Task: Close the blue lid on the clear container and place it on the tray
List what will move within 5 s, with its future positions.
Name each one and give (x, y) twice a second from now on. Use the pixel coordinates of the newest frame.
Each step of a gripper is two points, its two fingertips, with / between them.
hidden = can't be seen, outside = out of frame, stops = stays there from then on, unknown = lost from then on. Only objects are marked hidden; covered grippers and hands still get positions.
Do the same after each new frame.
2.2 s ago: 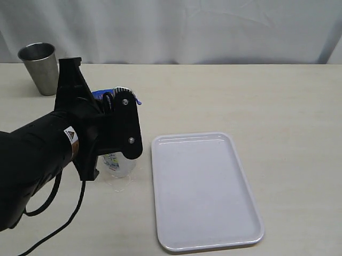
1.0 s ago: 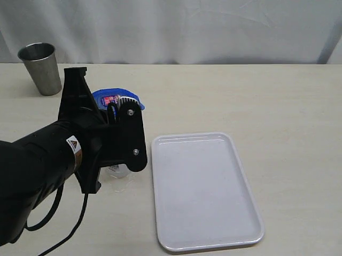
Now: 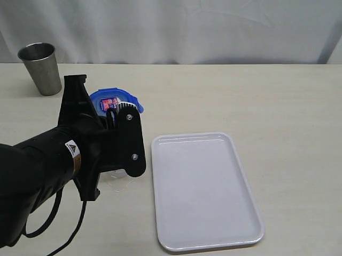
robot's left gripper: (106, 123)/(107, 128) (95, 105)/(101, 142) outside/(2, 75) (19, 75)/(21, 75) (51, 53)/(52, 54) (45, 58)/(46, 59) (53, 84)/(54, 85) (71, 97)/(72, 98) (74, 97)/(75, 98) (76, 103)/(77, 105) (80, 107)/(80, 108)
robot's right gripper: outside outside outside outside outside outside (235, 70)/(236, 69) (170, 150)/(172, 148) (148, 140)/(150, 138) (140, 144)/(142, 143) (140, 144)/(142, 143)

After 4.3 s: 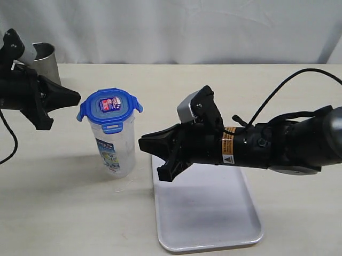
robot's left gripper: (76, 97)/(77, 99) (79, 106)/(79, 107) (79, 112)/(79, 113) (77, 112)/(77, 113) (79, 116)/(79, 117) (81, 122)/(81, 123) (76, 112)/(77, 113) (80, 115)/(80, 117) (83, 120)/(84, 121) (84, 124)/(84, 125) (70, 129)/(71, 130)
robot's right gripper: (140, 142)/(142, 141) (140, 144)/(142, 143) (140, 144)/(142, 143) (140, 144)/(142, 143) (142, 144)/(144, 143) (143, 143)/(144, 142) (143, 143)/(144, 142) (145, 144)/(146, 143) (145, 144)/(146, 143) (145, 144)/(146, 143) (149, 146)/(150, 145)

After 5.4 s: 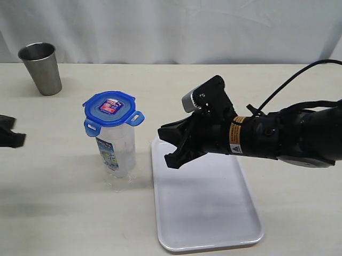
clear plastic container: (114, 139) (114, 139) (114, 139) (114, 139) (114, 138) (114, 137) (114, 135) (113, 132) (111, 130) (111, 129) (116, 134)
blue lid: (111, 109) (111, 109) (111, 109) (111, 109) (111, 109) (110, 108) (110, 107) (109, 104) (107, 102) (106, 100) (113, 106)
robot's left gripper: (9, 121)/(11, 121) outside (41, 139)/(50, 146) (75, 144)/(101, 170) (93, 136)/(116, 163) (103, 131)/(126, 160) (103, 125)/(126, 153) (110, 116)/(134, 143) (109, 117)/(133, 143) (111, 119)/(131, 141) (120, 124)/(137, 149)
robot's right gripper: (160, 133)/(161, 132) (162, 132)/(164, 131) (171, 130)/(174, 128) (183, 121)/(194, 114) (184, 122)/(196, 115) (183, 112)/(195, 109) (189, 107)/(201, 105) (189, 108)/(201, 106) (191, 110)/(203, 107) (192, 110)/(204, 108) (213, 90)/(226, 87)

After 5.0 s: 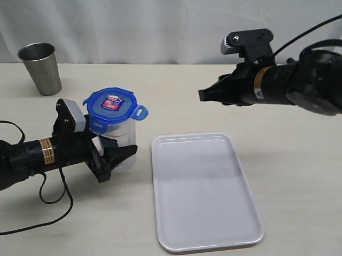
clear plastic container: (116, 134) (128, 148) (128, 148) (128, 148) (127, 148) (127, 149) (125, 151) (126, 150) (129, 147) (129, 147) (128, 142)
blue lid: (113, 106) (125, 119) (125, 119) (125, 120) (124, 120) (123, 122) (121, 124) (122, 123) (126, 119) (126, 119) (125, 114)
robot's left gripper: (120, 124)/(137, 149) (139, 139)/(145, 171) (138, 140)/(145, 171) (138, 140)/(145, 171) (139, 140)/(145, 171) (139, 141)/(145, 172) (139, 142)/(144, 174) (138, 142)/(143, 174) (138, 140)/(145, 170) (138, 138)/(146, 168) (136, 136)/(145, 164)
robot's right gripper: (213, 90)/(226, 87) (198, 80)/(212, 77) (144, 74)/(162, 68) (132, 102)/(149, 94) (126, 112)/(138, 105) (124, 123)/(136, 117) (122, 126)/(134, 120) (115, 130)/(128, 126) (126, 86)/(143, 77) (100, 139)/(113, 112) (109, 138)/(122, 111)

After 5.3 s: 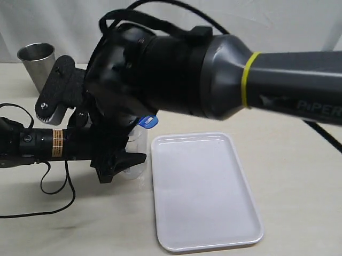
clear plastic container: (128, 140) (127, 138) (127, 139) (127, 139) (127, 140) (127, 141) (127, 141) (126, 141) (124, 138) stops
blue lid: (125, 111) hidden (123, 110) (123, 111) (123, 111) (123, 113) (123, 113) (123, 113) (121, 111) (119, 110) (125, 123)
robot's left gripper: (135, 132)/(145, 160) (134, 130)/(145, 157) (135, 132)/(145, 160) (135, 132)/(145, 160) (135, 132)/(145, 160) (136, 134)/(145, 163) (136, 134)/(145, 163) (136, 134)/(145, 163) (135, 133)/(145, 161) (132, 131)/(143, 158) (133, 123)/(141, 159)
robot's right gripper: (113, 138)/(123, 108) (119, 132)/(125, 106) (115, 105)/(142, 87) (126, 118)/(148, 116) (122, 122)/(143, 119) (145, 122)/(142, 96) (150, 124)/(139, 100) (148, 134)/(135, 112) (146, 132)/(136, 115) (142, 129)/(134, 115) (141, 130)/(134, 111)

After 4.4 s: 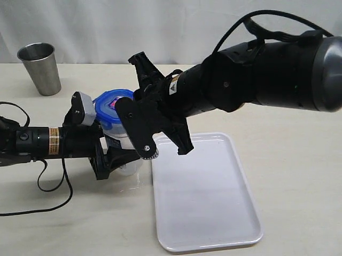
clear plastic container: (122, 135) (124, 136) (126, 136) (125, 137) (122, 141) (122, 146) (121, 148) (120, 149) (129, 140) (144, 125) (159, 110)
blue lid: (118, 108) (124, 121) (130, 133) (132, 138) (134, 143) (141, 150) (140, 153) (139, 156) (149, 146) (165, 129) (182, 111)
robot's left gripper: (132, 131)/(143, 158) (133, 127)/(142, 160) (138, 112)/(142, 151) (138, 114)/(141, 153) (136, 120)/(138, 158) (136, 123)/(137, 161) (136, 123)/(137, 161) (135, 124)/(136, 165) (135, 114)/(143, 150) (110, 95)/(125, 126) (150, 94)/(152, 135)
robot's right gripper: (142, 129)/(134, 115) (141, 128)/(134, 112) (133, 100)/(127, 69) (110, 114)/(103, 87) (127, 139)/(114, 119) (135, 145)/(123, 129) (134, 146)/(123, 130) (136, 155)/(126, 142) (141, 78)/(143, 56) (182, 5)/(184, 3) outside

